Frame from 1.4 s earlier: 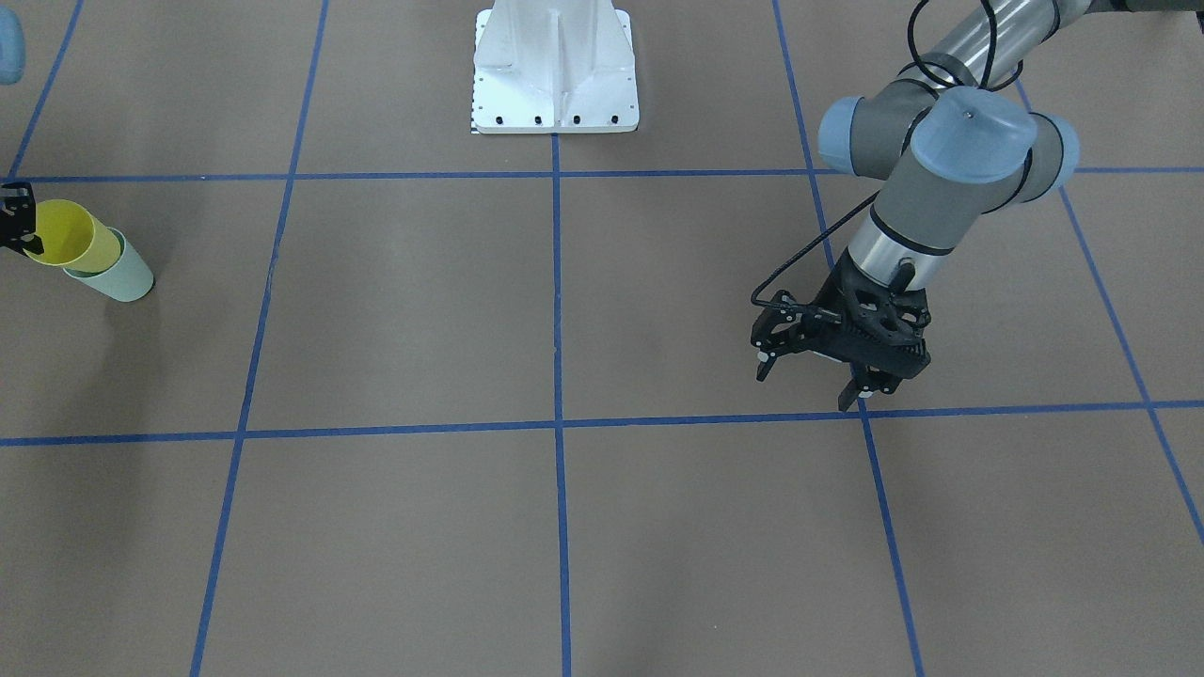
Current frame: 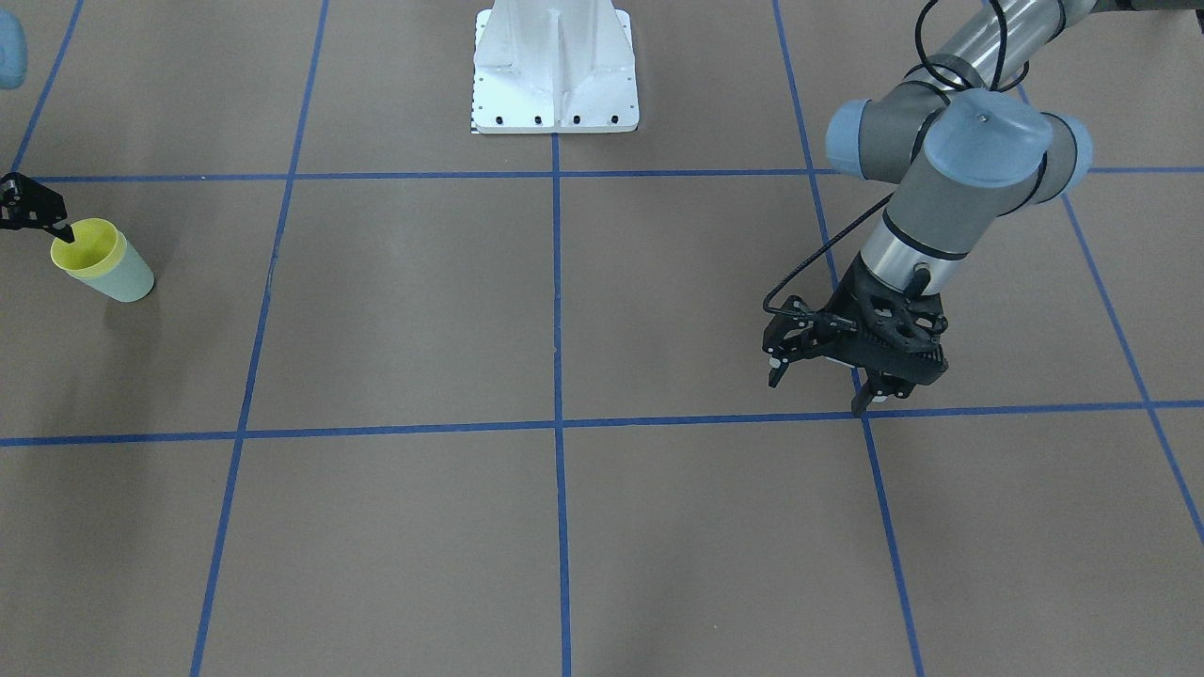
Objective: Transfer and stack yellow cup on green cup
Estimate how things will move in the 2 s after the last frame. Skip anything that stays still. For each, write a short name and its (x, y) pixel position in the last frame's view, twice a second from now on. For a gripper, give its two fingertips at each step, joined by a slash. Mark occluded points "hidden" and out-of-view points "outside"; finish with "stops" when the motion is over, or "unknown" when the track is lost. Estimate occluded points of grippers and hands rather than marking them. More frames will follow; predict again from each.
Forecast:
robot's left gripper: (851, 410)/(776, 383) (1024, 449)/(935, 421) outside/(1170, 394) outside outside
robot's right gripper: (68, 239)/outside (15, 241)/outside outside outside outside

